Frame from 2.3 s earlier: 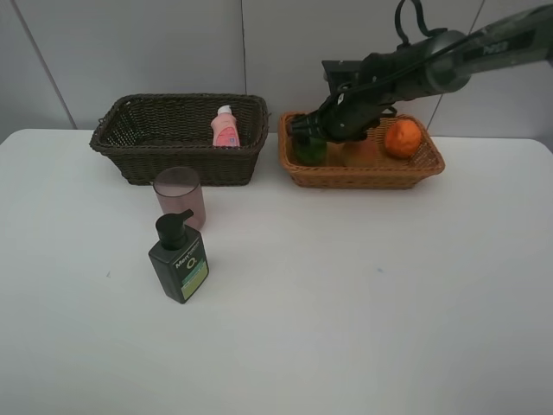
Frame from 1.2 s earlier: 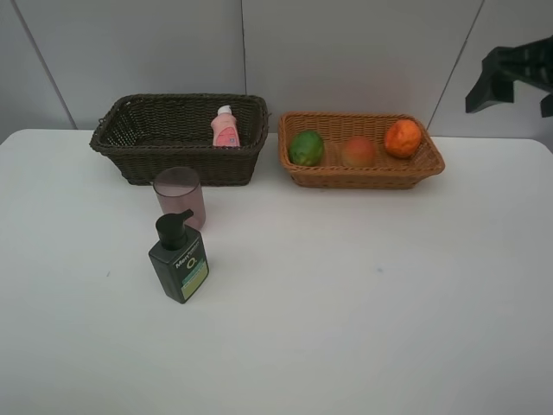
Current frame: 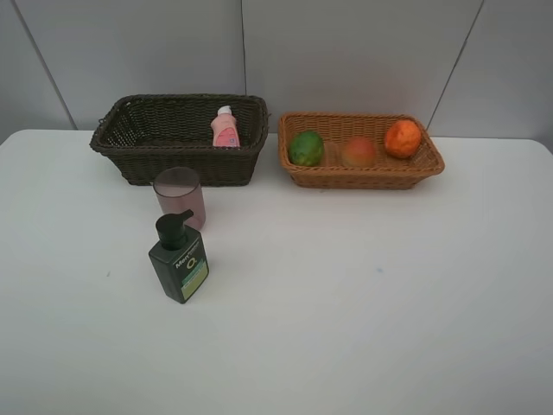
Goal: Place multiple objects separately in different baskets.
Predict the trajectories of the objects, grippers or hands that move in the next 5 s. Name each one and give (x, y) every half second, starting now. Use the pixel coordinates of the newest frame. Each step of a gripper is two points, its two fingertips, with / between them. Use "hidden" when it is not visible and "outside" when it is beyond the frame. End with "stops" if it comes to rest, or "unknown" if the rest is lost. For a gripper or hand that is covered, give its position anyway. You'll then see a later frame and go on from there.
left gripper: outside outside outside outside outside outside outside outside outside (0, 223)/(8, 233) (4, 203)/(41, 212)

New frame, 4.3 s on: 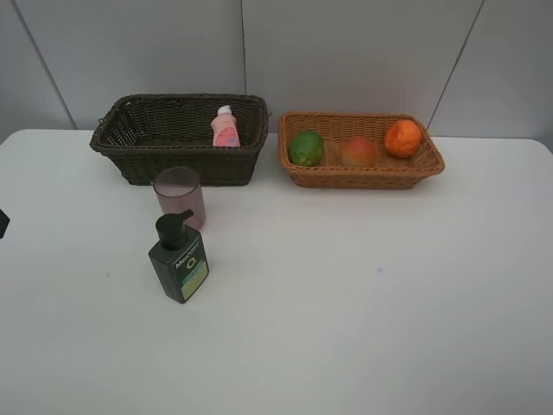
left gripper: (0, 228)/(3, 238) (0, 215)/(18, 224) (12, 182)/(85, 190) (64, 182)/(132, 199) (116, 182)/(180, 208) (152, 197)/(209, 233) (149, 226)/(206, 258) (144, 240)/(198, 269) (156, 242)/(197, 263) (169, 245)/(189, 257) (170, 244)/(190, 256)

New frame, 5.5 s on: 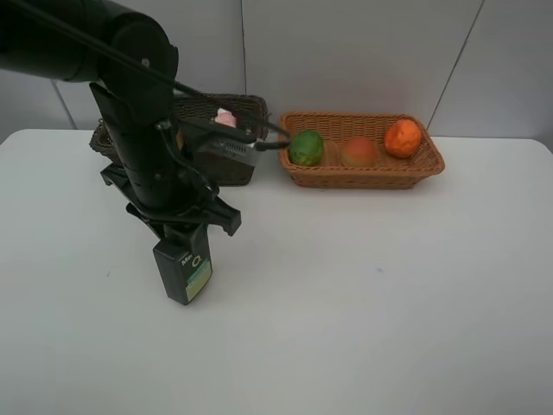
black pump bottle: (182, 257) (185, 189) (173, 102) (133, 53) (130, 81) (160, 126) (173, 126) stops
left gripper: (170, 239)/(192, 251) (169, 162)/(195, 174) (155, 75)/(184, 88) (114, 32)/(139, 42) (114, 68)/(135, 76) (147, 120)/(169, 125) (128, 120)/(182, 126) (122, 141)/(178, 144) (116, 161)/(174, 162) (110, 181)/(170, 179) (121, 194)/(177, 187)

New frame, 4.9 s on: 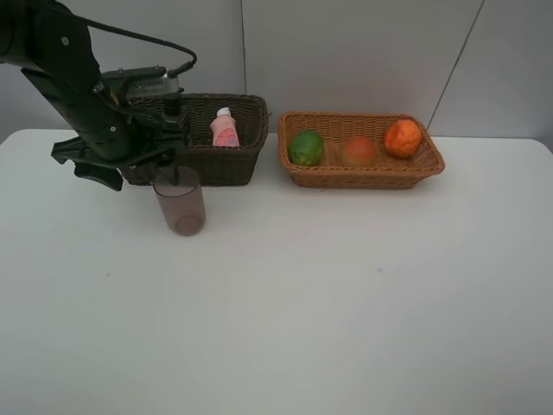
translucent pink cup: (180, 201) (180, 201) (180, 201) (178, 201) (177, 188) (156, 120) (145, 119) (135, 121) (139, 134) stops
left gripper: (118, 190)/(175, 185) (129, 205)/(183, 195) (141, 207)/(177, 203) (154, 206)/(164, 200) (153, 195)/(163, 189) (124, 128)/(137, 120) (117, 123)/(129, 116) (111, 121)/(121, 116) (97, 131)/(135, 129) (77, 114)/(132, 110) (6, 74)/(60, 78)

